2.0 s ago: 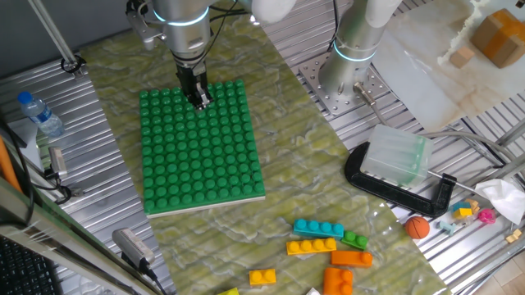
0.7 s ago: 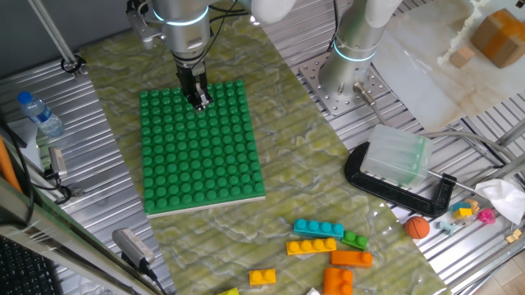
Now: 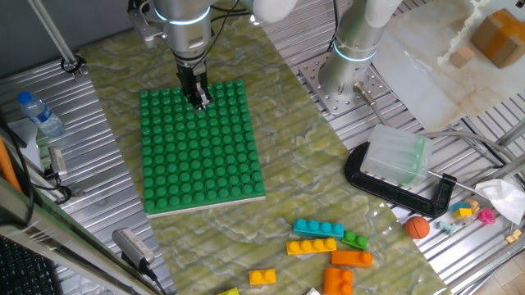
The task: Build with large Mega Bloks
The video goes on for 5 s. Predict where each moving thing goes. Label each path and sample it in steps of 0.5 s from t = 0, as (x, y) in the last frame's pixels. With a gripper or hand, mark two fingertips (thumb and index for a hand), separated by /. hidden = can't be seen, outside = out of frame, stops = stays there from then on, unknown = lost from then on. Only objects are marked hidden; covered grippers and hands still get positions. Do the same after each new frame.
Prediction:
brown cardboard box: (501, 38) (501, 38) (501, 38) (501, 38) (501, 38) (498, 35) (495, 29) stops
human hand: outside outside outside (508, 11)/(484, 12) (508, 11)/(482, 16) (504, 7)/(479, 15) (499, 2)/(475, 10) outside outside outside outside

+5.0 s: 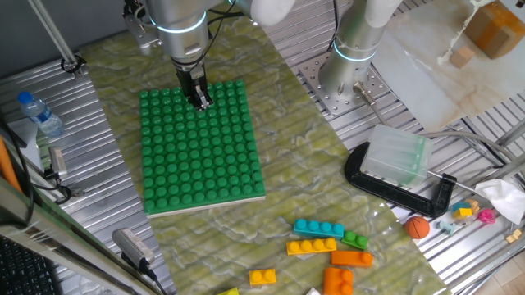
gripper: (199, 110)/(199, 110) (199, 110)/(199, 110) (202, 118)/(202, 118) (207, 135)/(207, 135) (203, 150)/(203, 150) (200, 165)/(200, 165) (193, 188)/(193, 188) stops

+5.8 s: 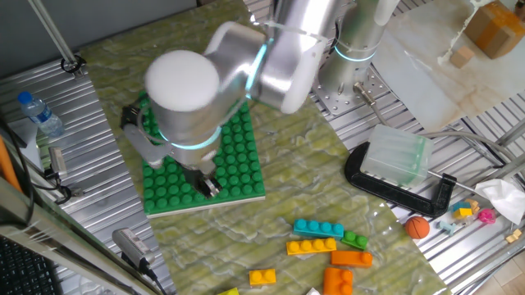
gripper: (202, 190)/(202, 190) (207, 208)/(206, 208) (202, 229)/(198, 223) (204, 225)/(200, 219) (202, 221)/(202, 221) (202, 222)/(202, 222) (202, 223)/(202, 223) (204, 222)/(203, 221) (215, 227)/(210, 220) (221, 251)/(216, 245) (220, 264)/(215, 257)

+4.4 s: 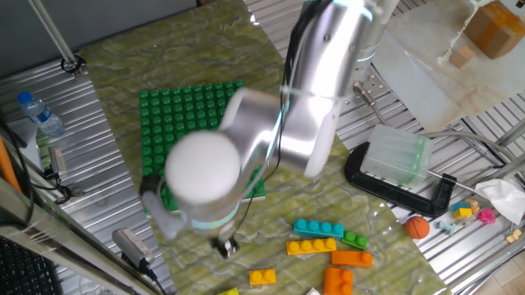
gripper: (221, 244)/(216, 237) (220, 263)/(215, 257) (219, 263)/(214, 257) (223, 255)/(217, 248) (224, 251)/(219, 244) (224, 252)/(218, 246) (223, 253)/(218, 246) (247, 250)/(242, 244) (260, 248)/(255, 241) (260, 246)/(255, 239) (268, 252)/(263, 245)

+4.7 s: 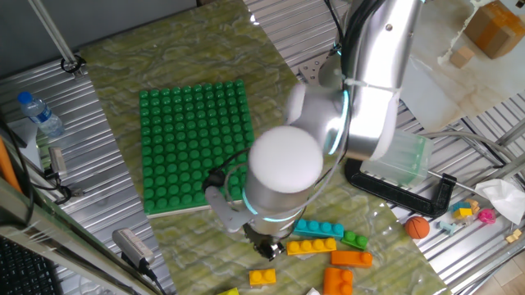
gripper: (259, 249)/(254, 242) (279, 257)/(274, 250) (287, 269)/(278, 252) (284, 289)/(273, 266) (275, 287)/(265, 264) (270, 286)/(261, 263) (267, 293)/(259, 271) outside/(260, 280) outside/(259, 293) outside/(259, 289) outside/(260, 290)

